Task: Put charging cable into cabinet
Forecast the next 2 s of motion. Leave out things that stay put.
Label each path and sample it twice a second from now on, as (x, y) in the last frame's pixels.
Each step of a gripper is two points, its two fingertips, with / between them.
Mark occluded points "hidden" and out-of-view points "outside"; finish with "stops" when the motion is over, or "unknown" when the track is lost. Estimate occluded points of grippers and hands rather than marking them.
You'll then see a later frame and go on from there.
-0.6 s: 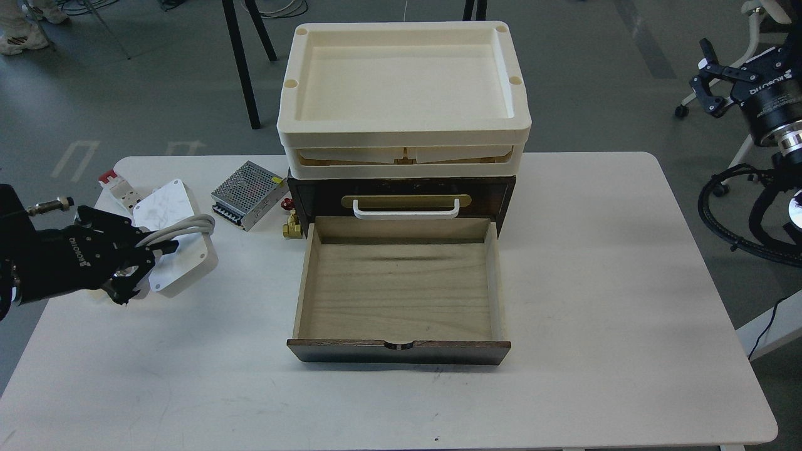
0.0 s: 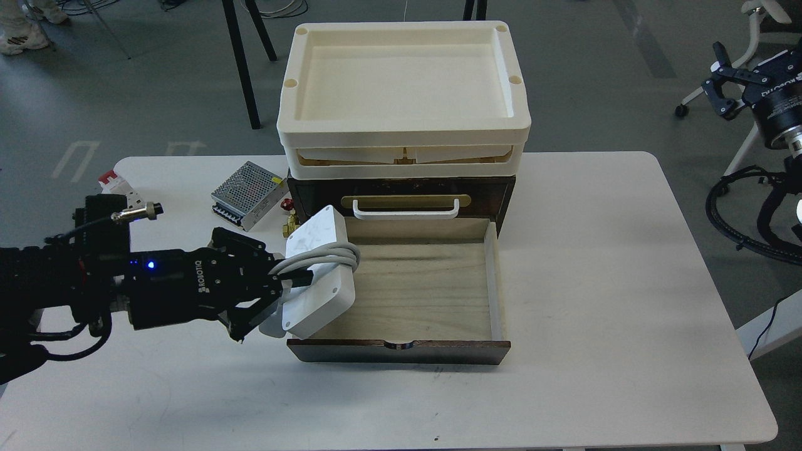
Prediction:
white power strip with coiled cable: (316, 274) (377, 299) (369, 271) (370, 274) (382, 288)
robot's left gripper: (302, 264)/(302, 264) (372, 289)/(372, 289) (365, 261)/(365, 261) (372, 280)/(353, 247) (336, 265)/(313, 229)

